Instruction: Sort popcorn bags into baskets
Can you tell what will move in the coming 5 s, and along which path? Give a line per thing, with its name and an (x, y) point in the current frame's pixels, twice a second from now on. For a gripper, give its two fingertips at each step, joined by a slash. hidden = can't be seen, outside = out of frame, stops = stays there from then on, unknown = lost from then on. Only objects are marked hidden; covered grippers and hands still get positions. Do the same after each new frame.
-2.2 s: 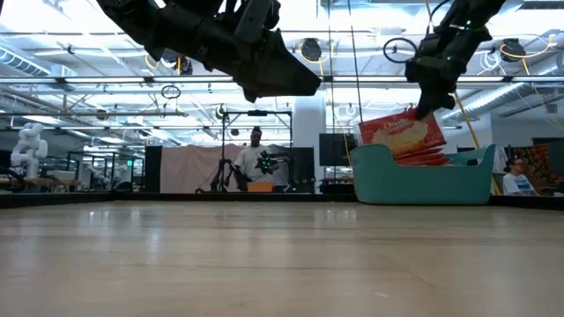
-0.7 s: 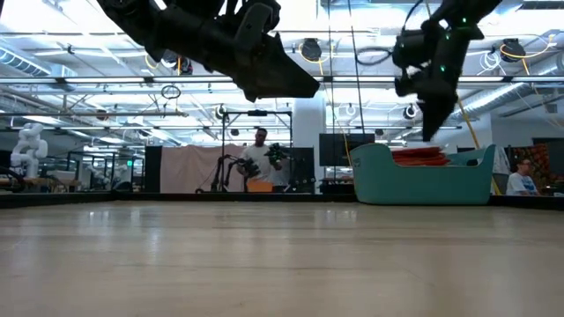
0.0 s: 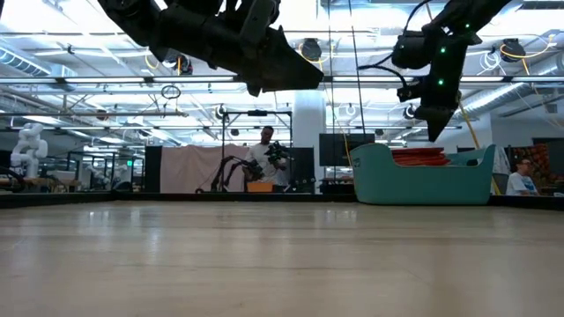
robot's left gripper: (319, 84)/(322, 78) (313, 77)/(318, 73) (289, 39)/(290, 38) (259, 89)/(259, 89) (226, 125)/(226, 125) (210, 114)/(210, 114) (197, 104)/(197, 104) (194, 100)/(194, 100) (189, 97)/(189, 97) (178, 93)/(178, 93) (157, 84)/(157, 84)
robot's right gripper: (432, 140)/(432, 140) (417, 134)/(417, 134) (388, 101)/(388, 101) (405, 111)/(405, 111) (416, 108)/(416, 108) (424, 111)/(424, 111) (433, 114)/(433, 114) (447, 96)/(447, 96) (464, 74)/(464, 74) (458, 73)/(458, 73) (456, 57)/(456, 57)

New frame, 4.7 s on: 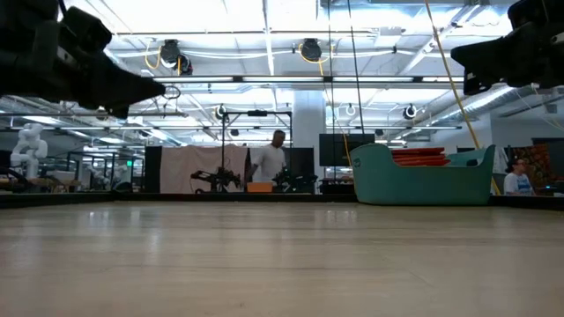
robot's left gripper: (166, 91)/(166, 91) (153, 78)/(152, 78) (144, 90)/(143, 90) (130, 85)/(130, 85) (130, 75)/(129, 75) (127, 70)/(127, 70) (132, 73)/(131, 72) (133, 69)/(132, 68) stops

